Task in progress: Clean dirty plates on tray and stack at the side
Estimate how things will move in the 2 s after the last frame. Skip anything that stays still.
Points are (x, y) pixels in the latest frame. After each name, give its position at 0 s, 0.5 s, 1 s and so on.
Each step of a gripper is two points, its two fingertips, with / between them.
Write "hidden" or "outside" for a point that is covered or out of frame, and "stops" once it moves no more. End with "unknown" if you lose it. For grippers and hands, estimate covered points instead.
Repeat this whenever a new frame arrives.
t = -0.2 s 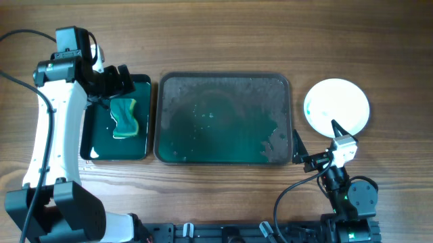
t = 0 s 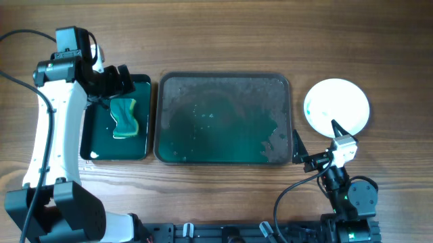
robot's left gripper: (97, 97)/(130, 86) (96, 73)/(136, 69) (110, 123)/(147, 122) (115, 130)/(150, 129) (115, 130)/(150, 129)

